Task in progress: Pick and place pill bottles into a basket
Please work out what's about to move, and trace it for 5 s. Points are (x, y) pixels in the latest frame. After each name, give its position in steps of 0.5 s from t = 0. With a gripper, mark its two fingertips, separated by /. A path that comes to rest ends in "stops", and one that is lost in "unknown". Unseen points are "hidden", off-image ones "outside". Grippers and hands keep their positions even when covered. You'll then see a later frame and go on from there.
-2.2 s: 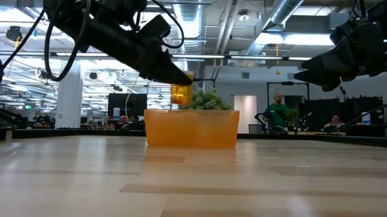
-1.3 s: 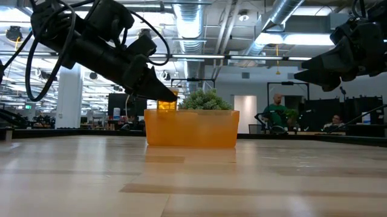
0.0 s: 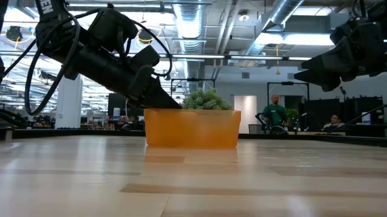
robot's left gripper: (177, 112)/(182, 111) (194, 55)/(196, 50) outside outside outside outside outside outside (61, 4)/outside (60, 21)/outside (93, 41)/(75, 29)

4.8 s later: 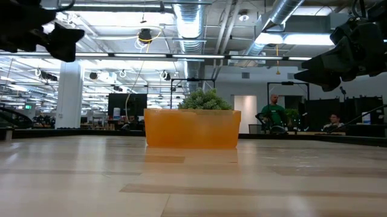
robot's left gripper: (81, 32)/(53, 16) (99, 46)/(84, 36) stops
robot's right gripper: (303, 72)/(295, 81) (303, 72)/(295, 81) (303, 72)/(295, 81) (303, 71)/(295, 81) outside/(307, 24) outside outside outside outside outside outside

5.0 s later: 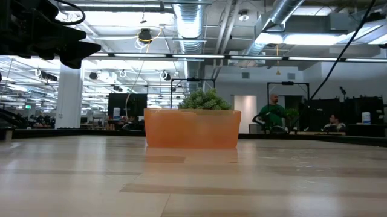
amber pill bottle: hidden hidden hidden (362, 9) (272, 18) (236, 56) (226, 82) hidden hidden hidden hidden
robot's right gripper: outside outside outside outside outside/(266, 9) (241, 42)/(236, 50) (224, 82)/(219, 89) (229, 92)/(224, 99) (230, 112)/(224, 118) (231, 80)/(223, 88) (338, 11)/(307, 31)

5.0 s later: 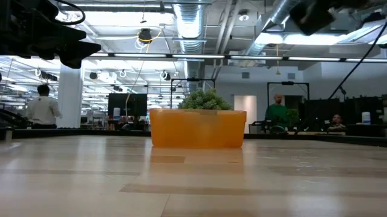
amber pill bottle: hidden hidden hidden hidden hidden hidden hidden hidden hidden (328, 95) (232, 8)
robot's right gripper: (338, 11)/(307, 31) outside outside outside outside outside outside outside outside (358, 69)/(306, 81) outside/(237, 4)

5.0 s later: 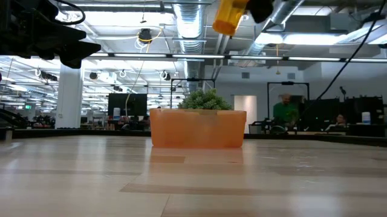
amber pill bottle: (232, 8) (206, 64) (201, 91) (201, 97) (200, 115) hidden hidden hidden hidden hidden hidden
robot's right gripper: outside/(237, 4) (212, 49)/(210, 56) (203, 73)/(202, 80) (204, 80)/(202, 87) (201, 101)/(200, 107) (198, 96)/(198, 105) (209, 72)/(205, 82) outside/(249, 8) outside outside outside

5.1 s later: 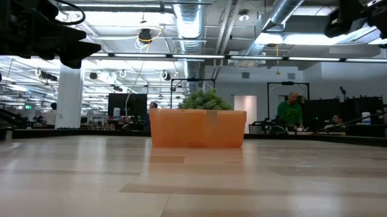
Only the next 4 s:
robot's right gripper: outside outside/(332, 2) (344, 12)/(319, 28) (342, 37)/(317, 51) stops

